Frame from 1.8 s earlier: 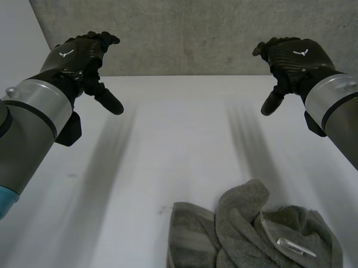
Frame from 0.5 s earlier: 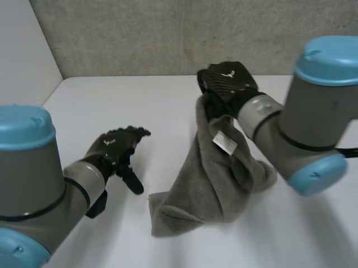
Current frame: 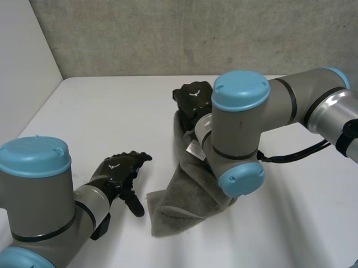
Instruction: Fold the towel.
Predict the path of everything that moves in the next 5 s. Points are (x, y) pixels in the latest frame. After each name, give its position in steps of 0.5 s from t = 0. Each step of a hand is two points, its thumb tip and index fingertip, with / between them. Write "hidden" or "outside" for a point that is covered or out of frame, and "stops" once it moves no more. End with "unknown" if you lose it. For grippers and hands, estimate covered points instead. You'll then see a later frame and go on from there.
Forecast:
gray towel: (200, 184) (206, 176) (208, 156) (190, 163) (177, 167) (175, 166) (175, 164) (198, 141) (207, 157) (201, 162) (193, 161)
left robot hand: (140, 214)/(150, 158) (159, 233)/(175, 186) (150, 178)/(158, 157) (133, 165)/(139, 146) (117, 156)/(122, 138) (110, 156)/(114, 139) (111, 157)/(114, 140) (92, 125)/(97, 107) (106, 137)/(111, 121) (113, 144)/(118, 129) (115, 146)/(120, 132)
right robot hand: (187, 126)/(180, 109) (219, 121)/(214, 105) (237, 103)/(233, 87) (240, 107)/(231, 73) (241, 141)/(226, 97) (227, 193)/(208, 159) (230, 172)/(218, 151) (317, 118)/(310, 102) (311, 127)/(305, 115) (291, 159)/(281, 138) (277, 184)/(264, 156)

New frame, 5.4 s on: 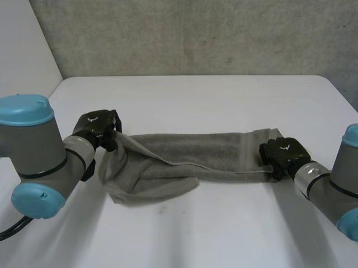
gray towel: (193, 160) (193, 160) (193, 160) (193, 160) (199, 149) (187, 79) (184, 83) (194, 144) (191, 144) (188, 144) (187, 143)
left robot hand: (115, 147)/(120, 133) (115, 147)/(120, 133) (115, 147)/(120, 133) (115, 147)/(120, 133) (102, 128)/(110, 112) (83, 49)/(91, 39) (92, 76)/(99, 65) (113, 169)/(120, 152) stops
right robot hand: (276, 177)/(266, 164) (277, 171)/(266, 157) (277, 167)/(266, 152) (276, 164)/(265, 150) (295, 126)/(281, 111) (302, 57)/(289, 38) (284, 89)/(272, 70) (266, 174)/(253, 157) (262, 165)/(250, 150) (259, 157)/(247, 143) (256, 148)/(245, 134)

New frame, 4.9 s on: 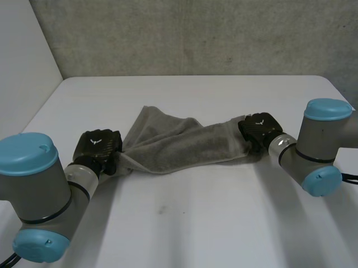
gray towel: (186, 143) (188, 144) (184, 143) (182, 136) (188, 126) (193, 120) (190, 110) (182, 50) (184, 124) (189, 137) (189, 141)
left robot hand: (112, 170)/(120, 154) (109, 161)/(117, 143) (110, 140)/(119, 120) (110, 122)/(121, 101) (99, 112)/(108, 91) (90, 97)/(98, 78) (90, 59)/(100, 46) (93, 41)/(102, 36) (106, 147)/(114, 132) (104, 168)/(114, 151) (99, 178)/(113, 157)
right robot hand: (256, 150)/(245, 137) (260, 146)/(246, 120) (239, 158)/(224, 114) (216, 153)/(206, 112) (257, 107)/(247, 82) (291, 66)/(283, 53) (299, 38)/(289, 28) (273, 39)/(262, 34) (267, 142)/(255, 127) (282, 164)/(271, 149) (286, 169)/(274, 155)

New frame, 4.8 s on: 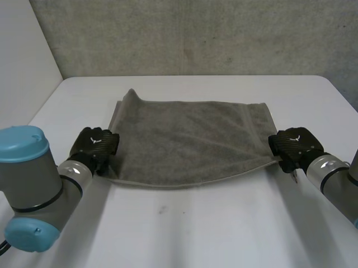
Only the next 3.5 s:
gray towel: (189, 141) (189, 141) (190, 140) (194, 144) (199, 166) (203, 163) (204, 159) (205, 157)
left robot hand: (102, 172)/(113, 155) (95, 186)/(112, 159) (100, 175)/(112, 157) (77, 186)/(90, 165) (68, 205)/(86, 180) (99, 154)/(112, 136) (100, 135)/(118, 103) (101, 124)/(121, 83)
right robot hand: (286, 169)/(275, 155) (286, 170)/(274, 156) (286, 170)/(274, 156) (309, 167)/(294, 151) (337, 186)/(314, 166) (304, 148)/(289, 129) (305, 120)/(293, 86) (307, 104)/(296, 61)

